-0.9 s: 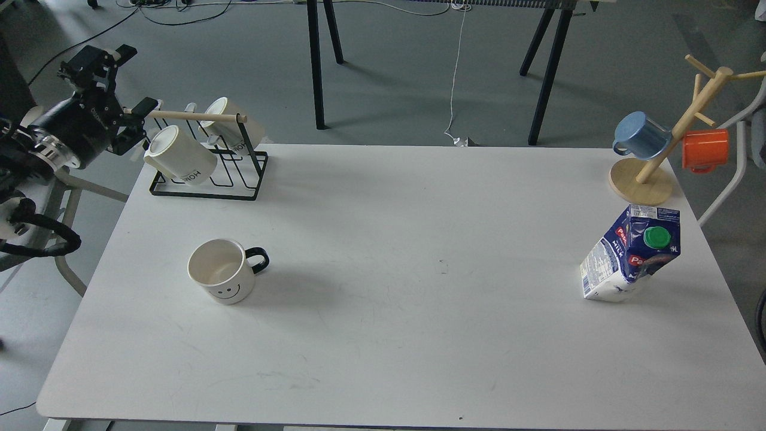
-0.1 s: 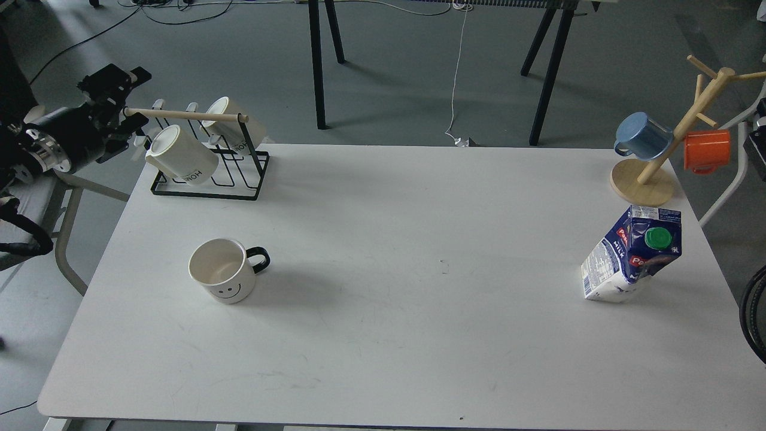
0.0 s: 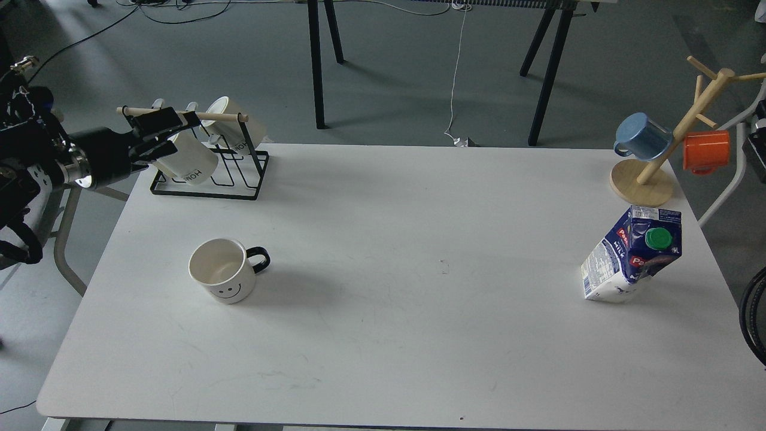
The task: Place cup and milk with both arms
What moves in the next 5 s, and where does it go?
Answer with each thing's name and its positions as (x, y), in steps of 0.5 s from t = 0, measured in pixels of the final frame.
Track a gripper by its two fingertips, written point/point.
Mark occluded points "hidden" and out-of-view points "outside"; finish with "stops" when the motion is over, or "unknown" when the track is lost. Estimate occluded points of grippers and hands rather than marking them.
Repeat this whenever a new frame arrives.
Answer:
white smiley mug with black handle: (225, 271) (225, 271) (225, 271) (228, 271) (237, 265) (254, 249) (356, 223) (399, 253) (405, 270) (407, 279) (407, 279)
robot's left gripper: (202, 133)/(177, 156) (205, 215)/(167, 203) (221, 254)/(187, 240) (223, 258)/(195, 247) (218, 246)/(218, 246) (226, 234)/(226, 234) (349, 197)/(349, 197) (383, 234)/(382, 233) (396, 251)/(387, 247) (390, 238)/(362, 235) (335, 139)/(330, 172)
robot's right gripper: outside/(761, 104) outside/(758, 113) outside/(755, 114) outside/(756, 118) outside/(758, 120) outside/(755, 124) outside outside outside outside outside

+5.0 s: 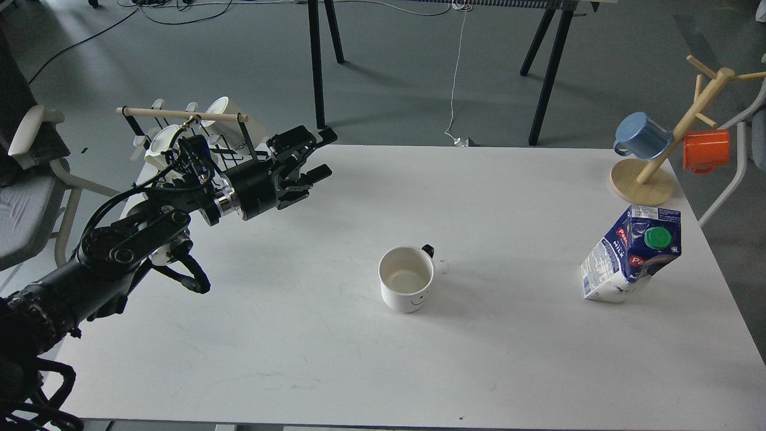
blue and white milk carton: (630, 254) (630, 254) (630, 254) (630, 254) (625, 251) (592, 248) (536, 248) (490, 249) (491, 259) (493, 269) (493, 271)
robot's left gripper: (334, 139)/(330, 172) (333, 144)/(329, 178) (332, 155)/(326, 188) (331, 160)/(326, 193) (330, 168)/(324, 200) (328, 175)/(322, 206) (328, 176)/(321, 208) (328, 184)/(321, 214) (327, 189)/(319, 220) stops
robot's right gripper: outside (697, 317)/(643, 319) (676, 304)/(624, 309) (661, 272)/(610, 279) (633, 255)/(598, 260) (616, 248)/(595, 251) (569, 235)/(548, 240) (505, 251)/(484, 258) (518, 255)/(473, 272) (526, 278)/(479, 297) (618, 331)/(570, 358)

